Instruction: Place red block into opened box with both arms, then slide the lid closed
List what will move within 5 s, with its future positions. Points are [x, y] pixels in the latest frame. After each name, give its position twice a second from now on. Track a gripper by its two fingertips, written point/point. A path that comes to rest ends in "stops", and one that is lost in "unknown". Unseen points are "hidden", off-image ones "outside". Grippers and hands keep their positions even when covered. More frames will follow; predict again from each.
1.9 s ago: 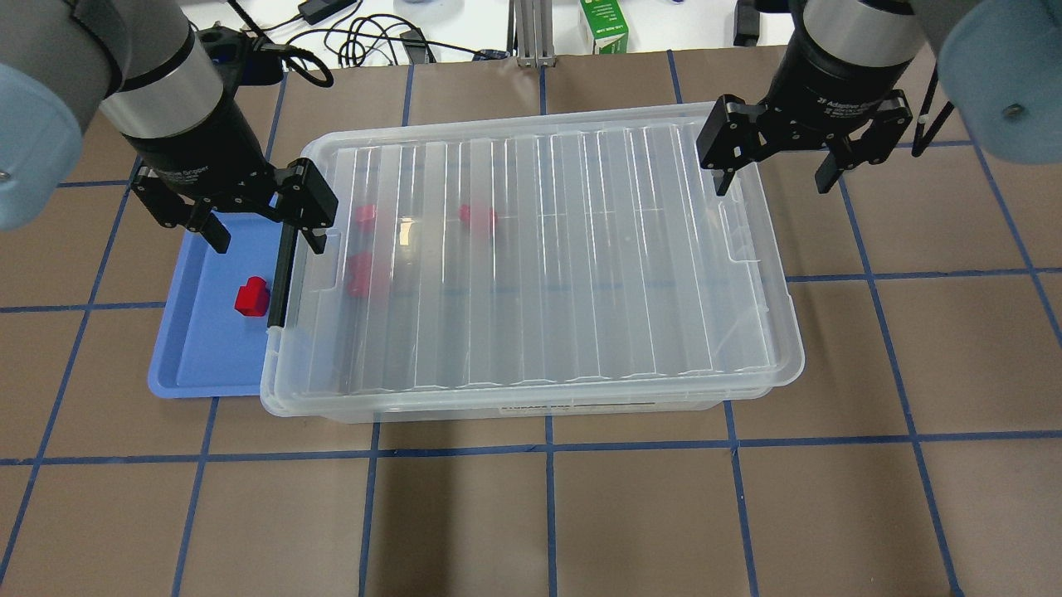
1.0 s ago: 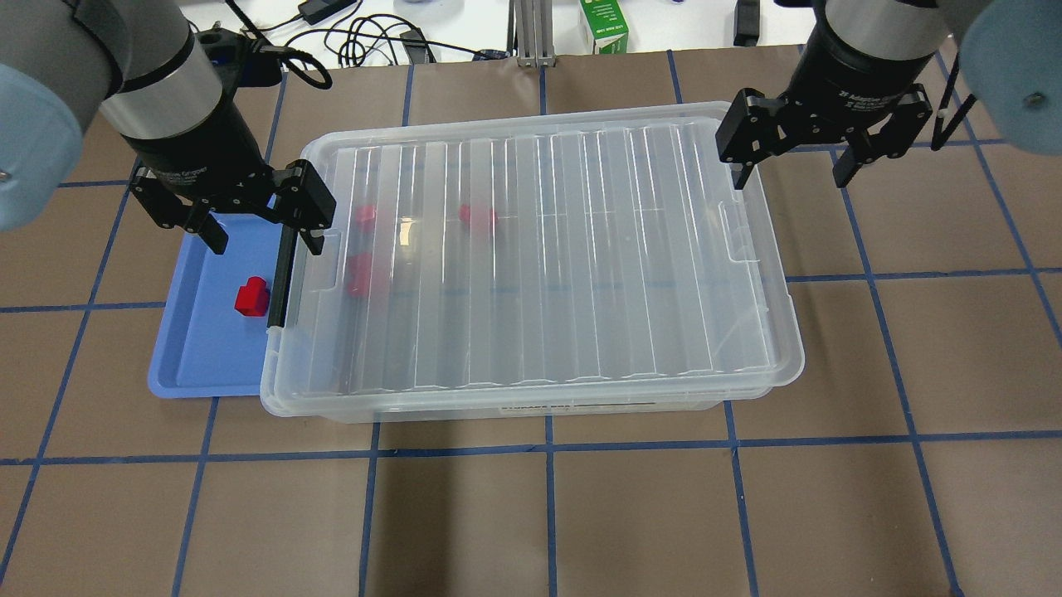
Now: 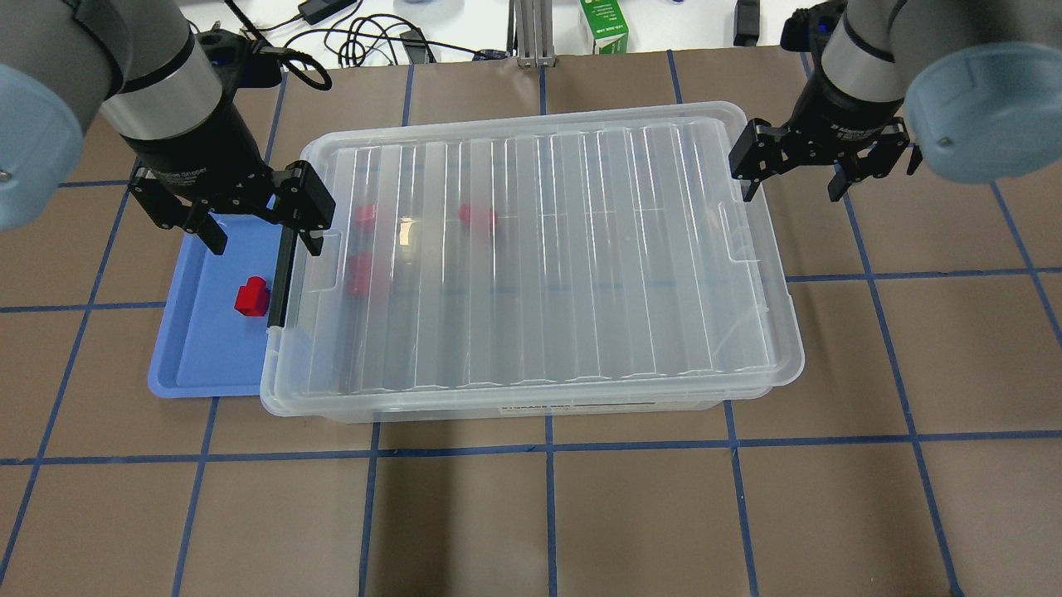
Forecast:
clear plastic lid: [533, 255] [533, 255] [536, 255] [573, 254] [612, 252] [652, 250] [684, 249] [697, 249] [711, 249] stops
red block: [252, 297] [252, 297] [252, 297] [252, 297] [252, 297] [252, 297] [252, 297] [252, 297] [252, 297] [248, 294] [235, 279]
robot's left gripper: [226, 246]/[314, 247] [226, 245]/[314, 246] [207, 241]/[294, 240] [148, 223]/[231, 225] [97, 222]/[168, 232] [131, 249]/[190, 261] [175, 267]/[227, 275] [206, 285]/[256, 288] [219, 292]/[268, 292] [233, 299]/[266, 299] [235, 285]/[254, 285]
robot's right gripper: [743, 205]/[819, 206] [743, 216]/[814, 216] [755, 212]/[826, 212] [791, 208]/[862, 207] [828, 206]/[900, 205] [869, 206]/[942, 205] [911, 207]/[985, 208] [940, 208]/[1016, 212] [939, 189]/[1017, 191] [985, 136]/outside [990, 135]/outside

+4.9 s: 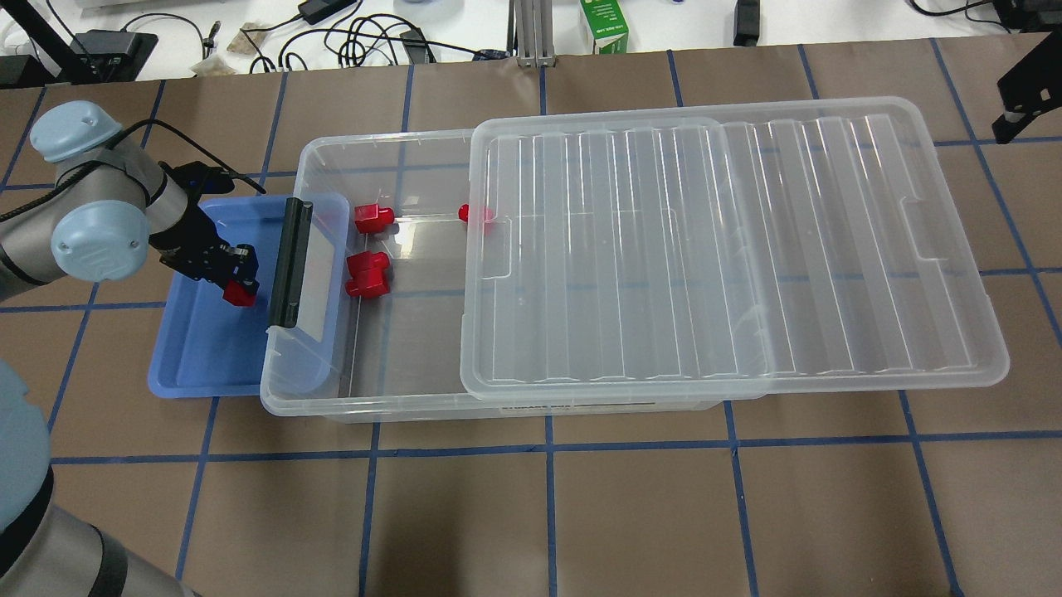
red block: [241, 289] [211, 238] [188, 191] [262, 198] [367, 243] [392, 272] [402, 281] [410, 289] [414, 295] stops
robot's left gripper: [237, 291]/[257, 291] [196, 239]/[217, 239] [187, 190]/[212, 191] [295, 197]/[323, 195] [362, 248]/[388, 246] [388, 276]/[411, 274] [398, 285]/[420, 283] [405, 293]/[427, 291] [408, 298]/[429, 297] [403, 299]/[434, 296] [387, 275]/[434, 270]
robot's right gripper: [1000, 135]/outside [856, 140]/[957, 142] [752, 149]/[847, 150] stops

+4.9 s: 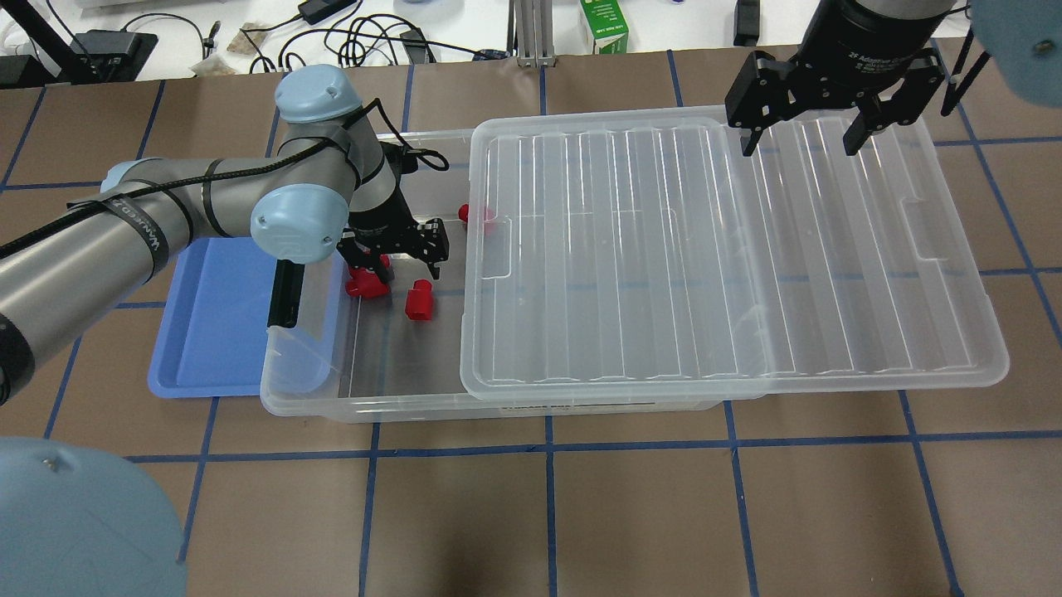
clear plastic lid: [717, 249] [717, 249] [717, 249] [717, 249] [717, 249] [717, 249] [686, 250] [627, 253] [559, 257] [544, 257] [541, 257]
robot's left gripper: [391, 281]/[436, 277] [358, 242]/[421, 235] [280, 202]/[359, 197] [229, 210]/[319, 206] [221, 240]/[309, 236] stops
robot's right gripper: [750, 147]/[844, 148] [865, 132]/[961, 126] [1018, 143]/outside outside [1044, 234]/outside [1000, 254]/outside [945, 240]/[1018, 239] [871, 233]/[942, 232] [803, 228]/[872, 222] [788, 227]/[856, 220] [791, 213]/[861, 205]

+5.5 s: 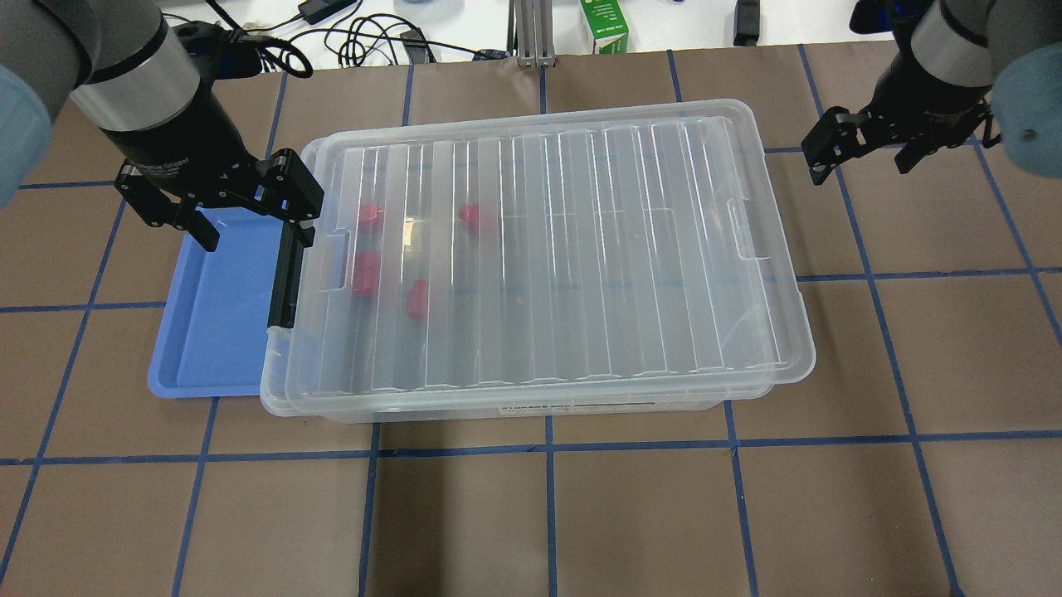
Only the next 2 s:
robot's right gripper: [826, 172]/[908, 163] [848, 181]/[942, 169] [781, 189]/[876, 176] [767, 189]/[861, 179] [767, 189]/[862, 179]

